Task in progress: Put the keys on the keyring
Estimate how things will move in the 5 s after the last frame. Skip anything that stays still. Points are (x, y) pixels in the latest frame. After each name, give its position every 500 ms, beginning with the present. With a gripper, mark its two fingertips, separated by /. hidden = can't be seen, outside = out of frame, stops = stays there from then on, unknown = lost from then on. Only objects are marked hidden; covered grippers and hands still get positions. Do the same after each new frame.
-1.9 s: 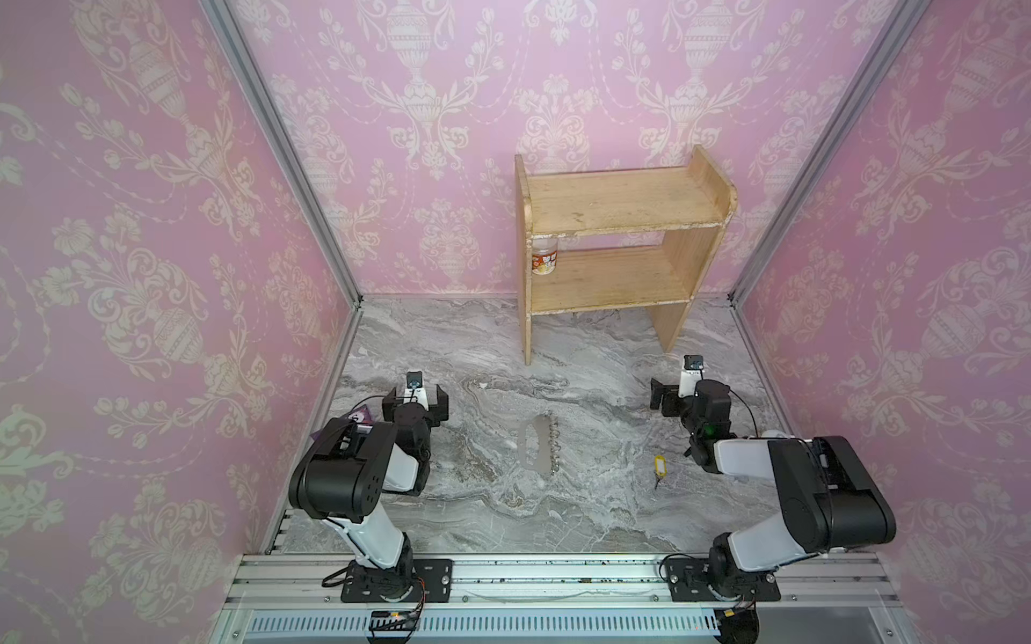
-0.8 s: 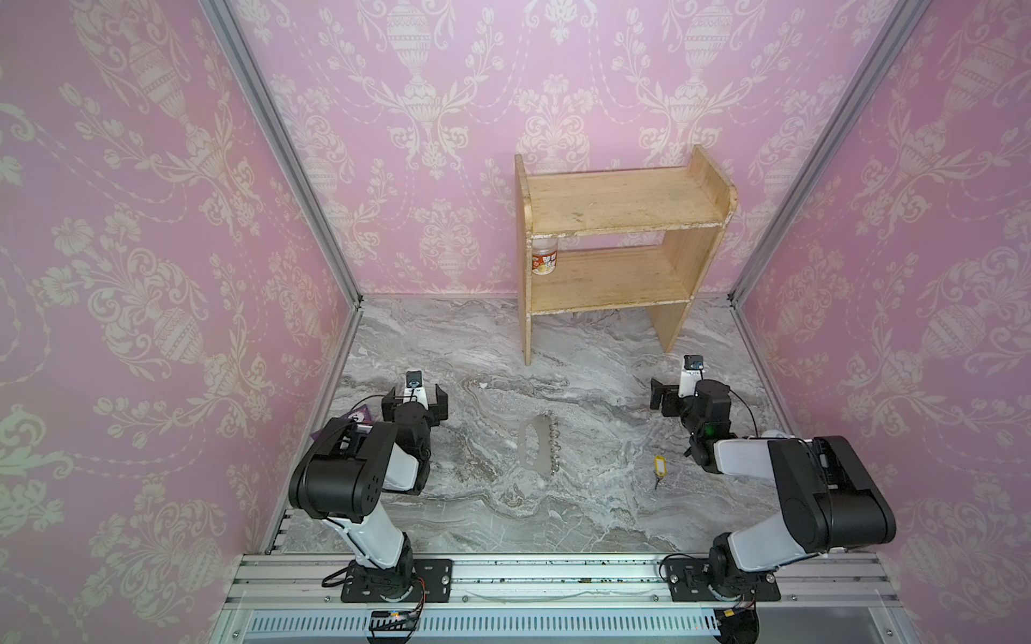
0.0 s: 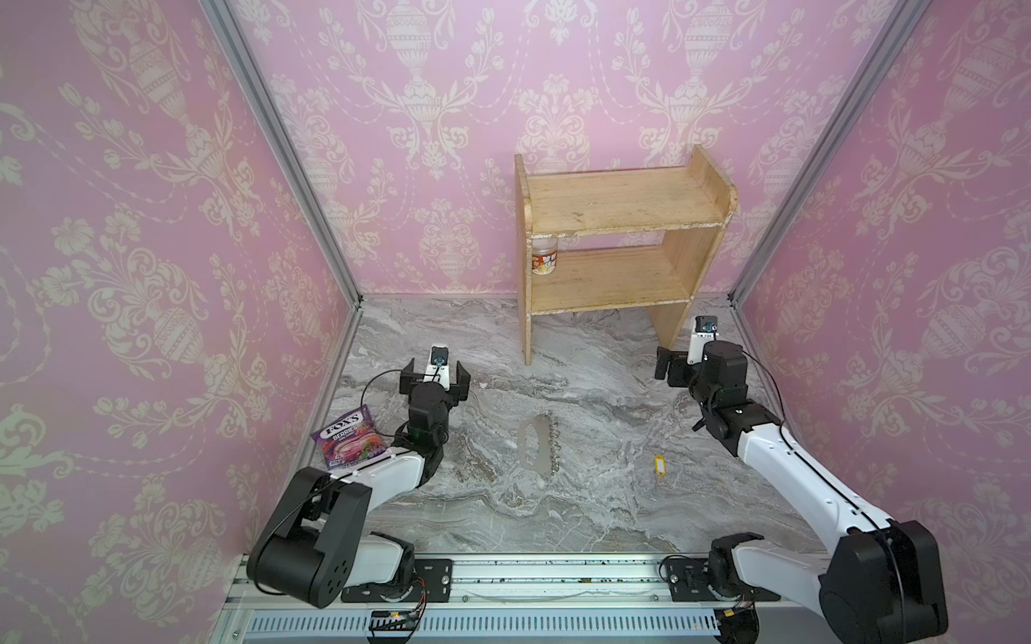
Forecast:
metal keyring plate with rings: (546, 444) (546, 444) (546, 444) (533, 443) (524, 443) stops
robot's left gripper: (414, 360)/(456, 363) (491, 403)/(527, 421) (494, 429)/(531, 441) (482, 433)/(520, 438) (467, 444)/(507, 449) (503, 456)/(524, 467) (519, 460)/(534, 473) (520, 461)/(534, 474) (523, 466)/(534, 477) (527, 466)/(535, 475) (535, 466)/(536, 468)
robot's right gripper: (659, 349)/(702, 350) (636, 391)/(677, 389) (636, 393)/(677, 391) (635, 395)/(676, 393) (621, 399)/(661, 395) (611, 401)/(649, 393) stops

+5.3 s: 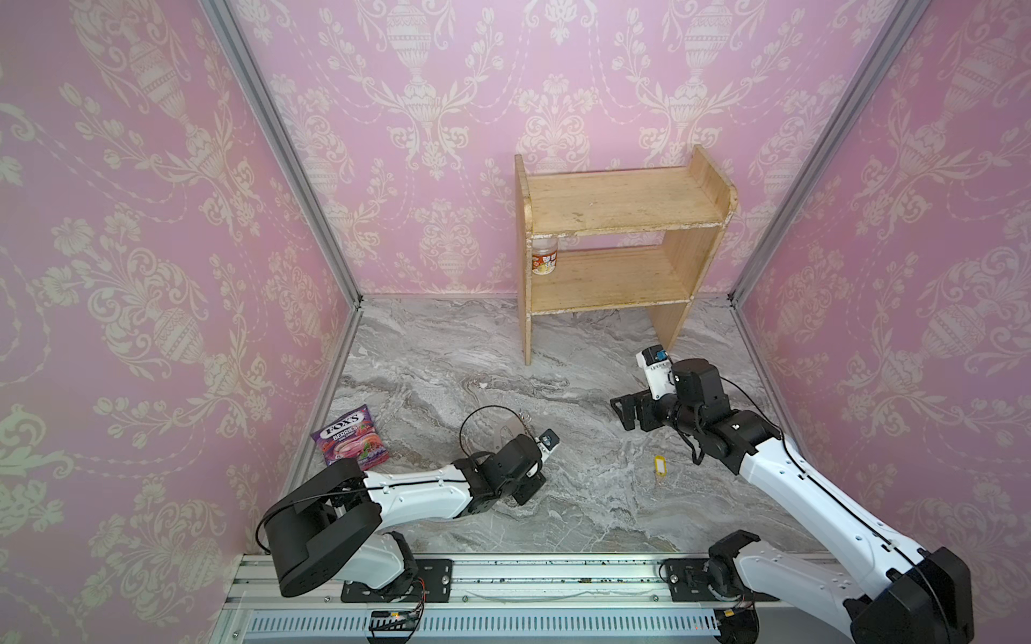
metal keyring plate with rings: (524, 449) (566, 452) (582, 444) (589, 431) (575, 424) (577, 432) (583, 439) (586, 439) (584, 435) (584, 430) (584, 427)
robot's left gripper: (535, 467)/(536, 468) (559, 429)/(560, 430) (564, 415)/(565, 416) (574, 403)/(574, 404) (580, 400)/(581, 400) (582, 404)/(582, 404) (582, 406)/(582, 406) (582, 406)/(582, 407) (574, 385)/(583, 413) (566, 383)/(576, 407) (576, 387)/(582, 407)
robot's right gripper: (612, 402)/(648, 390) (595, 411)/(624, 391) (594, 419)/(604, 391) (584, 419)/(585, 403) (590, 417)/(591, 405) (594, 408)/(595, 402) (589, 407)/(589, 401) (588, 411)/(588, 408) (590, 410)/(590, 410) (593, 405)/(593, 405) (594, 399)/(594, 399)

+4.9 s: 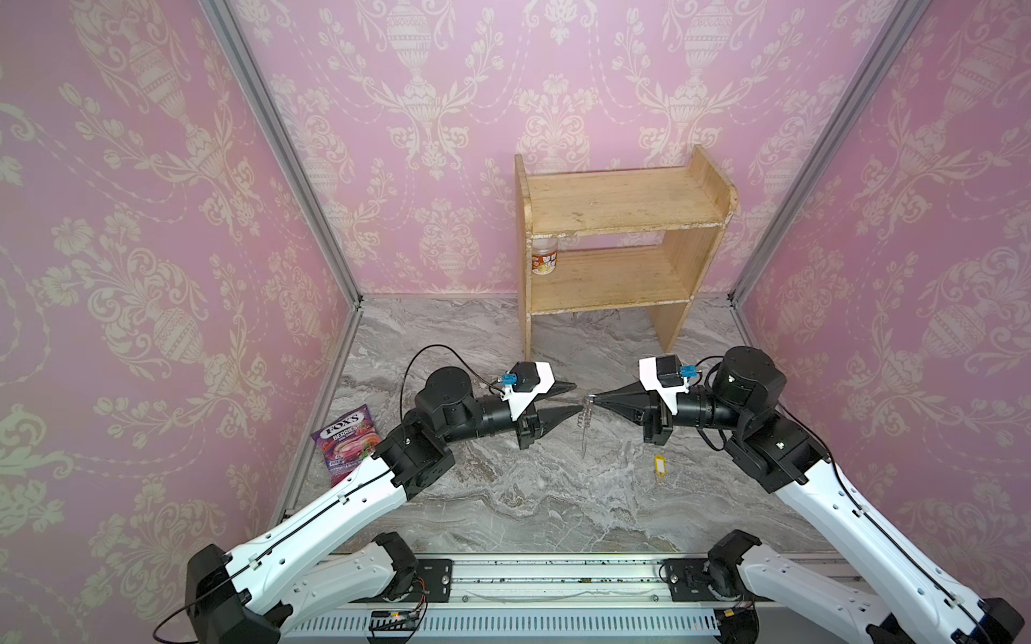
metal keyring plate with rings: (586, 427) (580, 427) (587, 423) (587, 423) (576, 431) (574, 440) (570, 437) (567, 440) (565, 437) (569, 432) (581, 429)
robot's left gripper: (574, 387)/(581, 407) (581, 388)/(586, 405) (584, 392)/(586, 398) (585, 396)/(585, 397) (576, 403)/(576, 403) (573, 415)/(573, 416) (572, 415)/(572, 415) (572, 414)/(572, 415) (569, 396)/(573, 415) (571, 392)/(577, 410) (577, 390)/(581, 403)
robot's right gripper: (594, 399)/(594, 399) (593, 397)/(593, 397) (593, 395)/(593, 395) (591, 398)/(592, 391) (598, 416)/(600, 392) (585, 423)/(586, 406) (579, 419)/(579, 412) (579, 415)/(579, 415) (580, 407)/(580, 407) (588, 400)/(588, 400) (589, 396)/(589, 396)

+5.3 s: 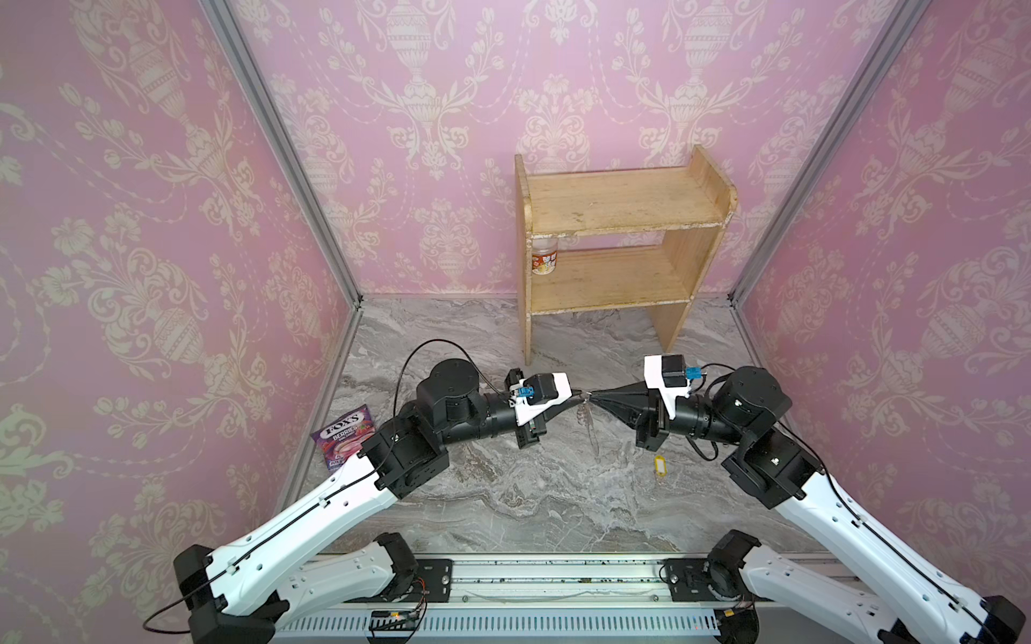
robot's right gripper: (591, 396)/(591, 396) (592, 394)/(592, 394) (592, 395)/(592, 395) (592, 396)/(592, 396) (592, 400)/(592, 400) (594, 403)/(594, 402) (596, 398)/(596, 398) (596, 417)/(598, 386) (601, 422)/(602, 398) (592, 413)/(593, 401) (589, 408)/(589, 408)

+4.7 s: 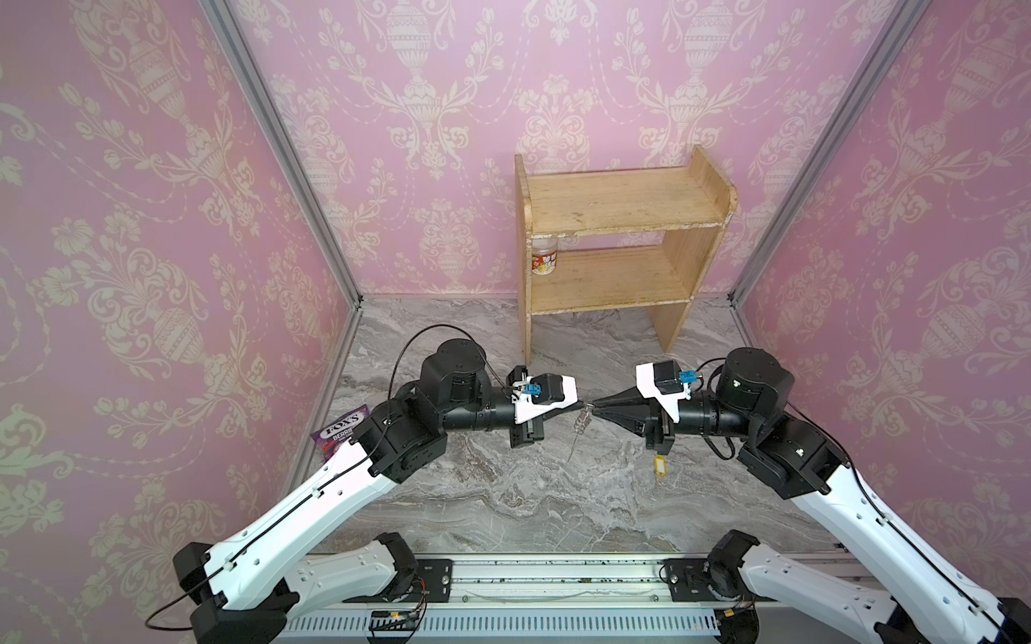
robot's right gripper: (592, 411)/(592, 405) (589, 409)/(589, 408) (591, 405)/(591, 405) (597, 395)/(597, 395) (598, 393)/(598, 393) (598, 394)/(598, 394) (599, 396)/(599, 396) (610, 425)/(615, 377) (606, 385)/(628, 359) (624, 428)/(657, 435) (641, 446)/(678, 467)

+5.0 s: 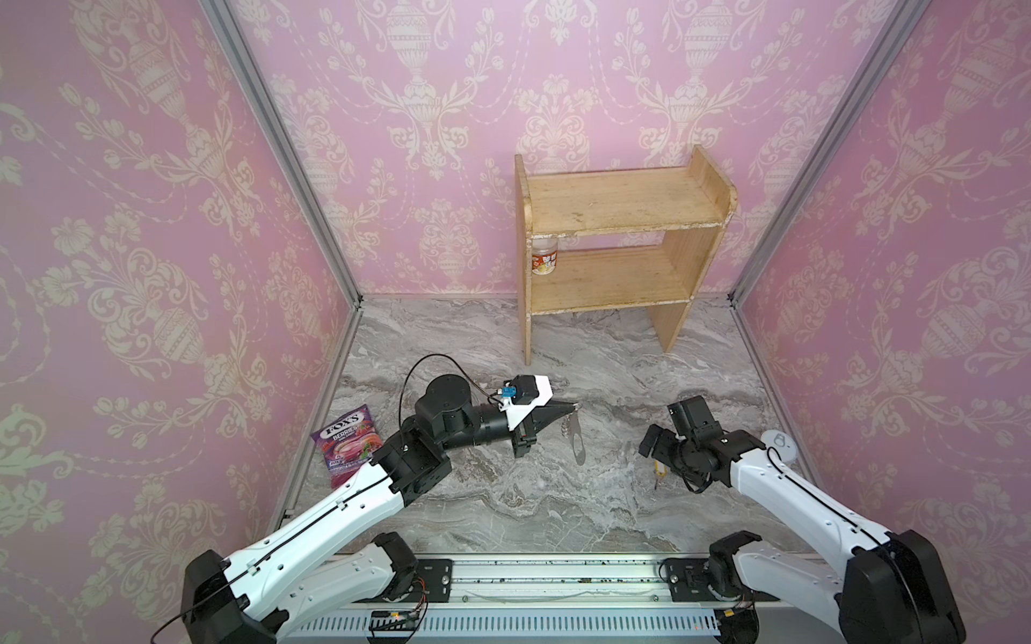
key with yellow tag: (659, 470) (654, 470) (635, 470) (635, 472) stops
robot's right gripper: (641, 446)/(678, 467) (628, 445)/(659, 468) (613, 451)/(645, 472) (618, 461)/(654, 480) (595, 468)/(626, 485) (605, 453)/(633, 456) (627, 470)/(639, 470) (623, 469)/(636, 469) (628, 469)/(628, 469) (616, 461)/(634, 459) (615, 470)/(630, 468)

